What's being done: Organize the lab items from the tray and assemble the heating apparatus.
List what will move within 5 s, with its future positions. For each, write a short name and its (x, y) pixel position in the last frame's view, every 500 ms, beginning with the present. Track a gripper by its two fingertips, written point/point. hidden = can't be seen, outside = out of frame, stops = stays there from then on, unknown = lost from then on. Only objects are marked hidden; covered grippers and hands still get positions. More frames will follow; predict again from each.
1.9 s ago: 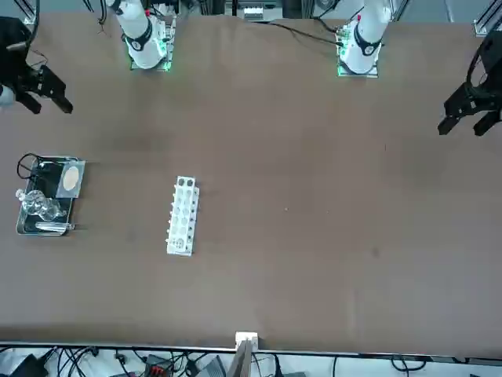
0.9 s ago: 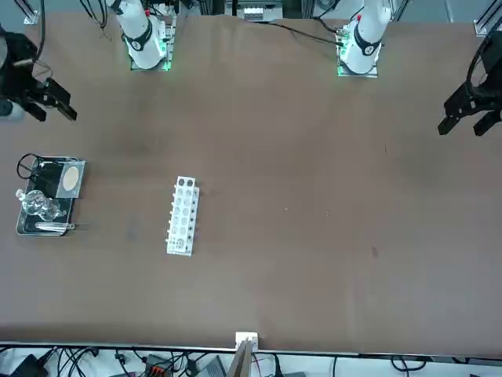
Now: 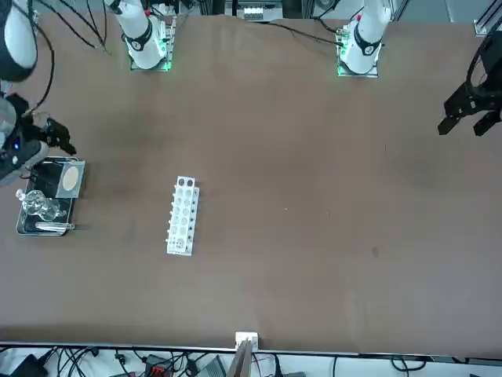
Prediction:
left black gripper: (74, 152)/(44, 157) (69, 173)/(42, 178) (72, 189)/(48, 199) (71, 203)/(53, 219) (70, 211)/(57, 231) (71, 215)/(61, 234) (73, 218)/(65, 236) (75, 218)/(68, 236) (76, 220)/(71, 234) (75, 223)/(70, 235) (73, 229)/(68, 241)

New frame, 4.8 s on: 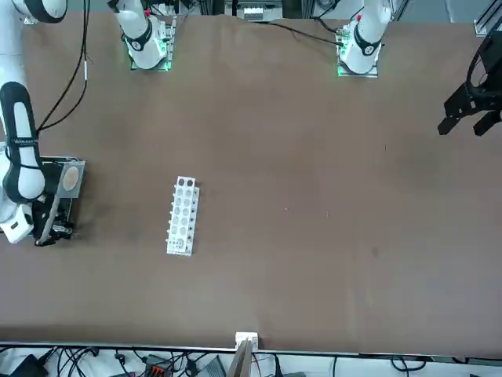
clear glass test tube: (53, 229) (54, 237) (61, 243) (88, 242) (119, 240) (144, 237) (164, 236) (171, 236) (173, 236) stops
left black gripper: (74, 225)/(69, 236) (72, 233)/(67, 245) (76, 239)/(72, 252) (102, 237)/(98, 252) (129, 234)/(126, 249) (151, 230)/(148, 245) (169, 228)/(167, 243) (175, 228)/(173, 242) stops

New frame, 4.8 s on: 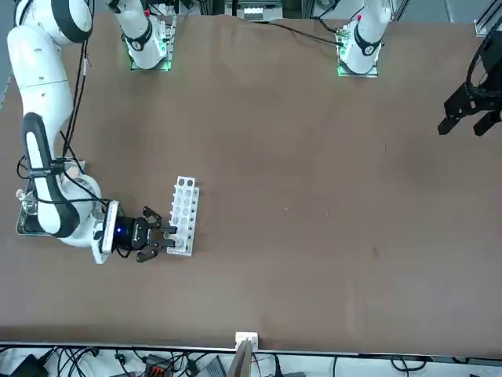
left black gripper: (177, 230)/(176, 243) (178, 229)/(176, 244) (179, 229)/(177, 244) (180, 228)/(177, 244) (157, 223)/(153, 247) (134, 219)/(129, 249) (109, 214)/(103, 247) (78, 205)/(67, 233) (48, 196)/(32, 218) (29, 195)/(19, 209) (24, 200)/(26, 206)

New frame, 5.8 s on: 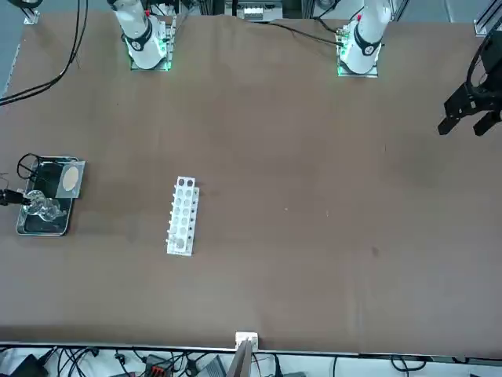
glass alcohol lamp: (39, 205) (39, 205) (40, 205) (40, 205) (41, 207) (42, 210) (43, 213) (45, 208) (48, 201) (78, 186) (107, 180)
left black gripper: (29, 199)/(30, 203) (31, 197)/(31, 201) (33, 197)/(33, 201) (35, 196)/(35, 200) (35, 197)/(35, 201) (36, 200)/(35, 204) (36, 202)/(35, 206) (41, 198)/(40, 202) (46, 192)/(46, 196) (79, 177)/(78, 181) (109, 173)/(107, 177)

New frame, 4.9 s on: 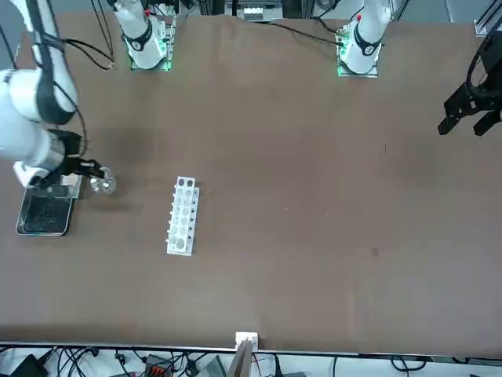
glass alcohol lamp: (102, 181) (121, 180) (122, 178) (121, 181) (119, 185) stops
left black gripper: (104, 173)/(103, 177) (123, 172)/(121, 177) (125, 170)/(123, 175) (123, 174)/(122, 179) (122, 178)/(120, 182) (121, 181)/(118, 186) (102, 178)/(100, 183) (56, 182)/(52, 187) (34, 179)/(29, 192) (28, 170)/(28, 192) (30, 167)/(32, 188)

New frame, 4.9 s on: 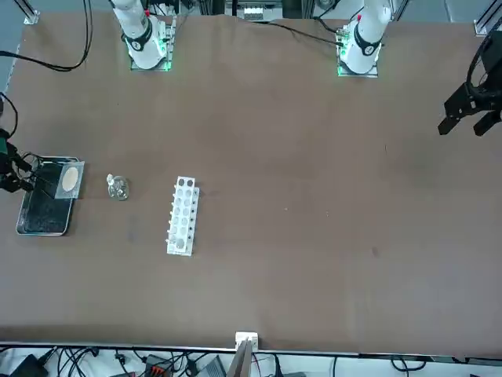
left black gripper: (31, 168)/(32, 189) (28, 165)/(31, 184) (29, 165)/(31, 182) (31, 169)/(32, 182) (34, 173)/(33, 182) (35, 175)/(33, 183) (35, 176)/(33, 183) (35, 177)/(33, 184) (35, 178)/(33, 185) (34, 180)/(31, 185) (26, 182)/(24, 188)

